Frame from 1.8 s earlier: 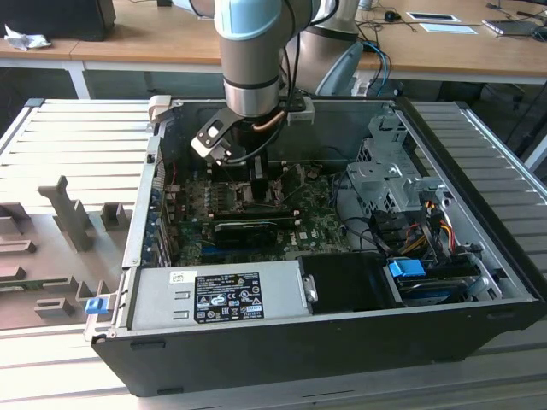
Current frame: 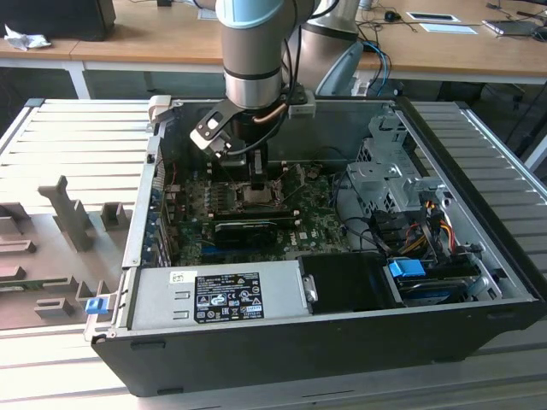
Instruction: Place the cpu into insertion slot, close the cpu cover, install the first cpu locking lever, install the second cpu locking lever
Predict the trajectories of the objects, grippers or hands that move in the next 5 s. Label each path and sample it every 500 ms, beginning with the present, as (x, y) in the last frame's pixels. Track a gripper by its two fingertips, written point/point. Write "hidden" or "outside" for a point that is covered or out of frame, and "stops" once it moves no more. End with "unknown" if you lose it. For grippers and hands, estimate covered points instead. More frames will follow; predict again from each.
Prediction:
gripper: (258, 194)/(258, 194) (258, 191)/(258, 191) (263, 190)/(263, 190) (264, 184)/(264, 184) (264, 184)/(264, 183) (264, 182)/(264, 182) (265, 179)/(264, 178) (268, 176)/(268, 176) stops

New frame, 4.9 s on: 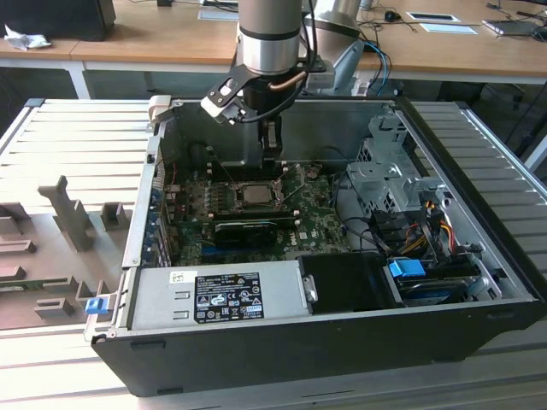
gripper: (269, 173)/(269, 172) (271, 172)/(271, 171) (275, 171)/(275, 171) (281, 171)/(281, 170) (287, 170)/(287, 170) (292, 169)/(292, 169) (296, 169)/(296, 169) (300, 169)/(300, 169) (311, 171)/(311, 171) (317, 175)/(317, 175) (311, 179)/(311, 179)

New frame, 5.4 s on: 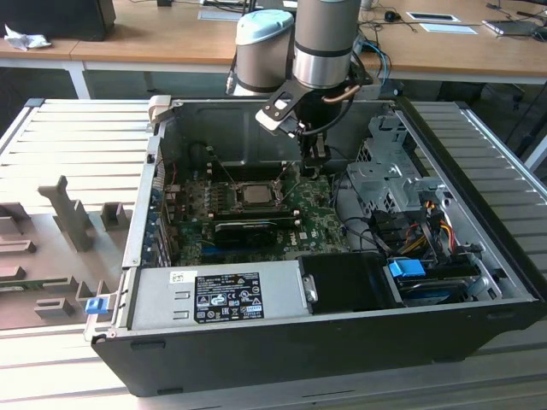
metal CPU socket cover: (288, 182) (287, 181) (286, 181) (285, 180) (282, 180) (278, 179) (264, 188) (257, 194) stops
metal CPU locking lever: (284, 171) (283, 171) (282, 171) (281, 170) (279, 170) (278, 169) (277, 169) (276, 169) (274, 170) (271, 171) (268, 172)
gripper: (309, 179)/(309, 179) (307, 179)/(307, 179) (305, 179)/(305, 179) (301, 180)/(301, 179) (297, 180)/(297, 180) (291, 180)/(291, 180) (287, 180)/(287, 180) (283, 181)/(283, 180) (280, 181)/(280, 181) (278, 185)/(278, 185) (273, 187)/(273, 186)

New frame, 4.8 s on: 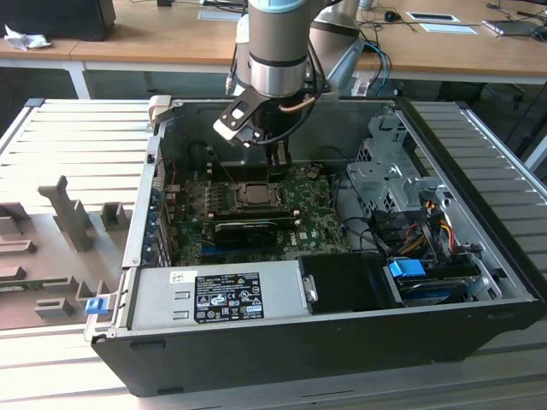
metal CPU locking lever: (269, 172) (266, 174) (263, 175) (262, 176) (260, 177) (259, 178) (258, 179) (257, 180) (257, 182) stops
gripper: (275, 186)/(275, 186) (270, 187)/(270, 187) (267, 188)/(267, 187) (265, 188)/(264, 188) (262, 188)/(262, 188) (259, 188)/(259, 188) (255, 189)/(255, 188) (249, 189)/(249, 189) (247, 194)/(247, 194) (247, 199)/(247, 199) (247, 201)/(247, 201)

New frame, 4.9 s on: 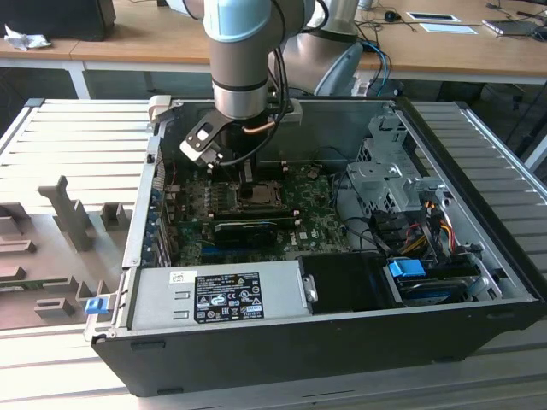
gripper: (247, 201)/(247, 200) (247, 198)/(247, 198) (251, 197)/(251, 196) (258, 196)/(258, 196) (259, 196)/(259, 196) (259, 194)/(259, 194) (259, 191)/(259, 190) (259, 185)/(259, 185) (260, 177)/(260, 177) stops

